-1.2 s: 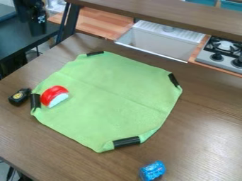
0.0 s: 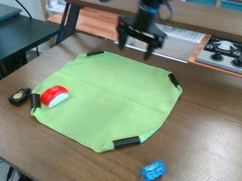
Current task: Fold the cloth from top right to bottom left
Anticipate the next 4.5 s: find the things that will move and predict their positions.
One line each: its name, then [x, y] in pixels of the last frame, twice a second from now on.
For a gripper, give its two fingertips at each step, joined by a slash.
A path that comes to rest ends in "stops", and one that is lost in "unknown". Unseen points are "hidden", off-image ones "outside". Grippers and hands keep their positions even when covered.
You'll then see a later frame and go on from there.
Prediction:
green cloth with black taped corners: [107, 99] [107, 99] [107, 99] [107, 99] [107, 99] [107, 99] [98, 101] [86, 102] [76, 97] [65, 96]
black robot gripper: [121, 50]/[146, 60] [147, 71]/[172, 79] [158, 73]/[183, 79] [161, 81]/[181, 86] [163, 87]/[177, 90] [161, 85]/[167, 85] [125, 70]/[131, 69] [74, 65]/[81, 63] [42, 63]/[49, 62] [24, 66]/[38, 69]

